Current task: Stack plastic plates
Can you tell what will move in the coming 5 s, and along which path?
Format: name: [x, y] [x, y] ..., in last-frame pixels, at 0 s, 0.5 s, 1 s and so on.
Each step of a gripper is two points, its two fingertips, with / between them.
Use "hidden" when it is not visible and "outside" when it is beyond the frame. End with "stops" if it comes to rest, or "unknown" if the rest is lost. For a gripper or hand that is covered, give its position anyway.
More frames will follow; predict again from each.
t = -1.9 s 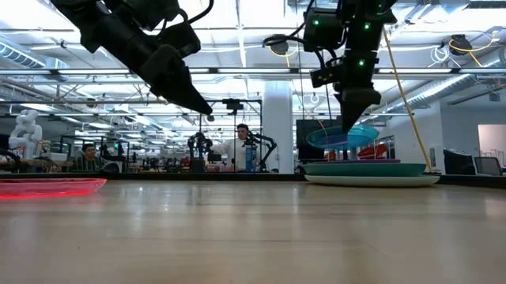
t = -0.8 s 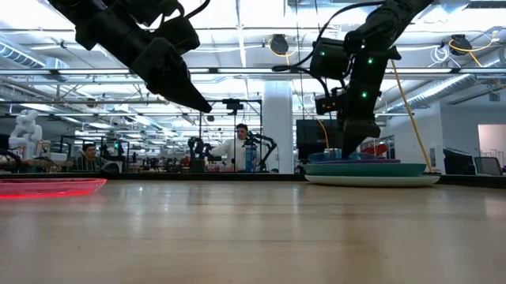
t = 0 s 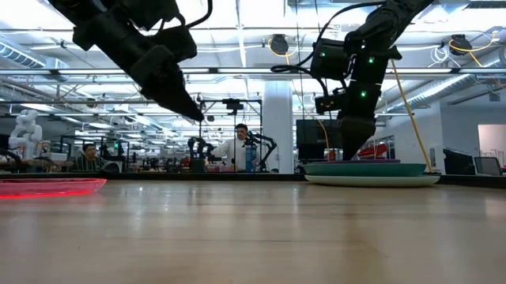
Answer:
robot's left gripper: [203, 117]/[203, 117] [165, 148]/[165, 147] [105, 168]/[106, 167] [90, 169]/[91, 169] [97, 168]/[97, 167] [123, 161]/[123, 161] [100, 166]/[100, 166] [103, 169]/[103, 169] [111, 167]/[111, 167] [156, 150]/[156, 150] [134, 140]/[132, 141]
robot's right gripper: [348, 157]/[348, 153] [344, 137]/[345, 134] [313, 100]/[316, 99] [305, 94]/[308, 95] [297, 97]/[301, 102] [291, 115]/[295, 119] [283, 108]/[287, 112] [279, 104]/[284, 109] [279, 105]/[284, 109] [277, 102]/[281, 106] [276, 100]/[281, 106]

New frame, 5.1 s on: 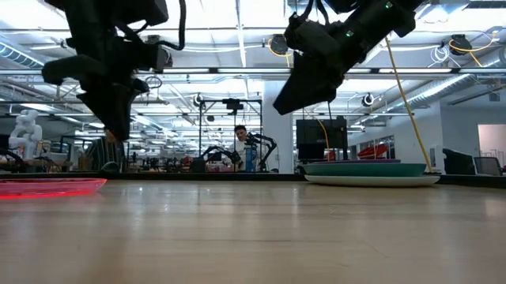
translucent pink plate: [41, 188] [41, 188] [41, 188] [41, 188] [41, 188] [41, 188] [43, 188] [89, 188] [150, 170] [211, 151] [245, 137]
robot's left gripper: [128, 139]/[126, 140] [97, 141]/[86, 142] [99, 162]/[86, 167] [101, 167]/[90, 171] [102, 180]/[90, 184] [101, 182]/[88, 185] [97, 182]/[91, 184] [114, 180]/[114, 180] [203, 131]/[203, 131] [213, 119]/[213, 119] [219, 115]/[219, 115]
robot's right gripper: [278, 102]/[283, 108] [287, 110]/[289, 114] [286, 111]/[287, 114] [282, 112]/[284, 114] [312, 102]/[312, 103] [330, 72]/[329, 77] [330, 72]/[329, 77] [319, 69]/[319, 73] [293, 94]/[296, 98] [279, 114]/[290, 117] [258, 109]/[267, 114]

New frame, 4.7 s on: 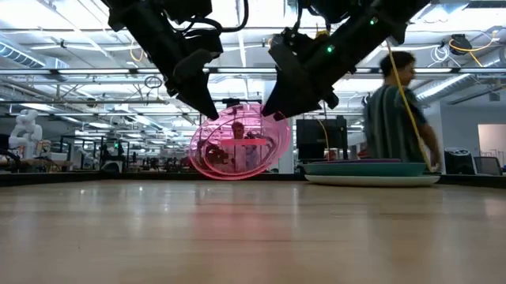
translucent pink plate: [240, 142] [249, 133] [258, 123] [277, 119] [334, 133] [343, 143] hidden hidden hidden hidden hidden
robot's left gripper: [216, 117]/[216, 117] [221, 113]/[221, 113] [218, 95]/[220, 95] [204, 63]/[208, 63] [202, 67]/[206, 67] [202, 67]/[206, 67] [201, 69]/[205, 68] [208, 69]/[212, 66] [209, 53]/[214, 46] [215, 61]/[220, 54] [223, 67]/[228, 64]
robot's right gripper: [268, 110]/[279, 115] [260, 108]/[262, 109] [258, 101]/[259, 101] [285, 102]/[285, 102] [340, 124]/[340, 124] [350, 129]/[352, 130] [355, 132]/[364, 134] [340, 113]/[348, 117] [346, 148]/[346, 148] [349, 118]/[349, 118] [488, 112]/[488, 112]

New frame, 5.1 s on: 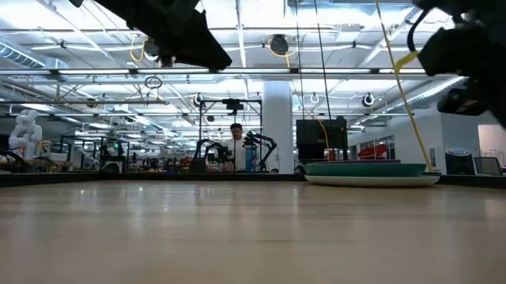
translucent orange plate: hidden hidden hidden hidden hidden hidden [494, 194] [468, 185] [421, 170] [315, 137] [323, 127]
robot's left gripper: [224, 66]/[229, 62] [227, 68]/[232, 64] [227, 70]/[233, 67] [227, 69]/[233, 67] [227, 69]/[233, 67] [231, 60]/[237, 57] [233, 55]/[239, 52] [241, 29]/[247, 26] [243, 20]/[249, 18] [241, 29]/[247, 27] [240, 32]/[246, 30]
robot's right gripper: outside outside outside outside outside outside outside [497, 172]/[494, 173] [396, 138]/[396, 138] [324, 115]/[324, 115] [342, 116]/[342, 116]

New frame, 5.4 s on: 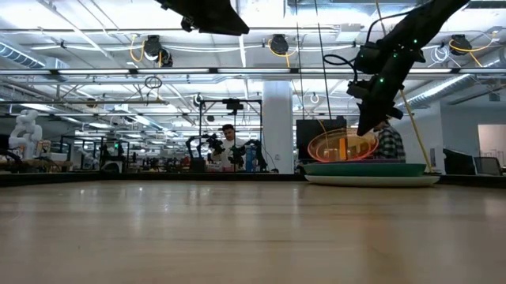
robot's left gripper: [240, 32]/[246, 30] [240, 33]/[246, 31] [239, 36]/[245, 34] [221, 61]/[226, 62] [179, 46]/[181, 44] [147, 50]/[149, 46] [132, 79]/[134, 75] [127, 93]/[130, 89] stops
robot's right gripper: [362, 133]/[362, 133] [360, 137]/[366, 138] [364, 125]/[370, 127] [355, 100]/[354, 105] [376, 80]/[373, 83] [382, 86]/[378, 88] [386, 89]/[383, 89] [386, 88]/[384, 90] [386, 88]/[384, 90] [396, 78]/[393, 80] [384, 87]/[383, 88]

